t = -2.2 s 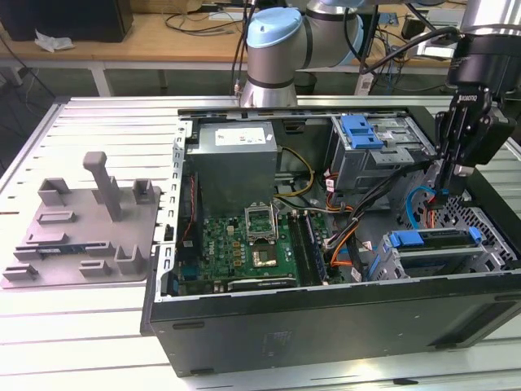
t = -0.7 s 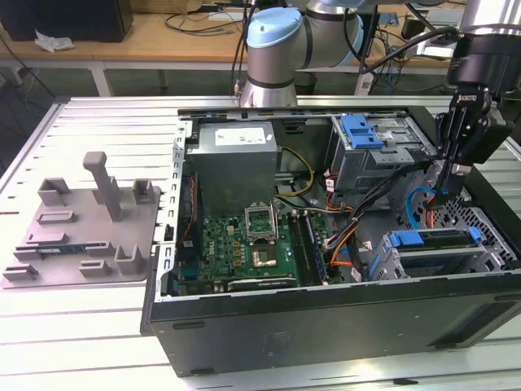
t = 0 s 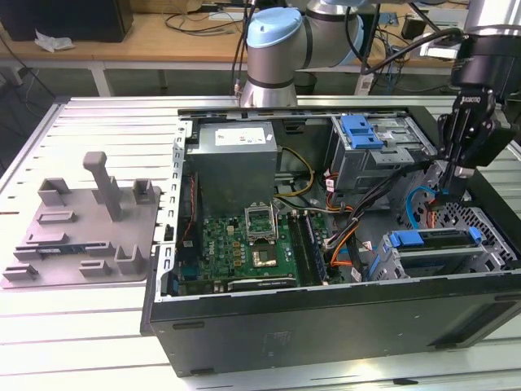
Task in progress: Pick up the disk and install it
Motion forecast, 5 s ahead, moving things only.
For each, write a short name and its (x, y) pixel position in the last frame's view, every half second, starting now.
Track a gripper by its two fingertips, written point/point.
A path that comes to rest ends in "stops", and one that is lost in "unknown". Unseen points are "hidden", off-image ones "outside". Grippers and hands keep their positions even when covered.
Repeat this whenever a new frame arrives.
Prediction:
gripper: (449, 192)/(452, 193) (454, 192)/(456, 194) (455, 194)/(457, 196) (455, 197)/(458, 199) (456, 200)/(459, 202) (458, 203)/(460, 206) (457, 208)/(459, 210) stops

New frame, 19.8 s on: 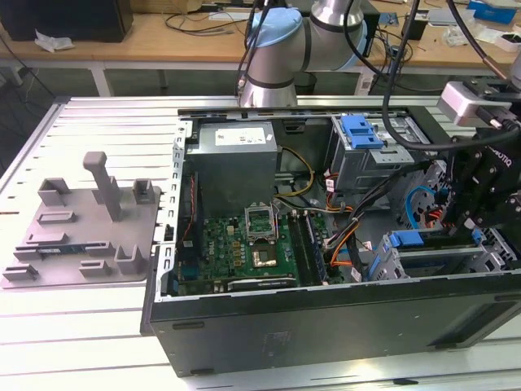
gripper: (451, 223)/(456, 232) (453, 214)/(464, 230) (457, 209)/(469, 224) (458, 209)/(470, 224) (458, 209)/(470, 224) (458, 209)/(470, 224) (458, 208)/(470, 223) (459, 200)/(471, 214) (457, 190)/(470, 203) (457, 188)/(471, 199) (453, 185)/(466, 196)

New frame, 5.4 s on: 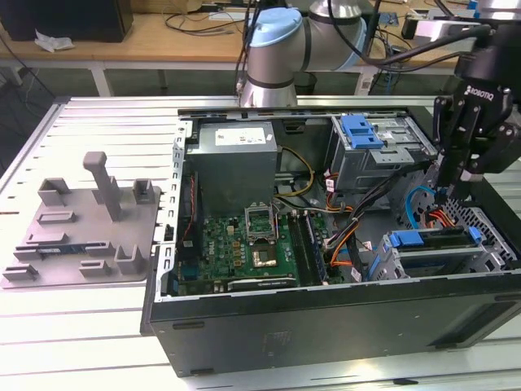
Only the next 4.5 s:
gripper: (445, 185)/(458, 196) (439, 187)/(451, 197) (437, 188)/(449, 199) (435, 189)/(447, 200) (435, 190)/(445, 200) (435, 190)/(445, 200) (438, 193)/(441, 197) stops

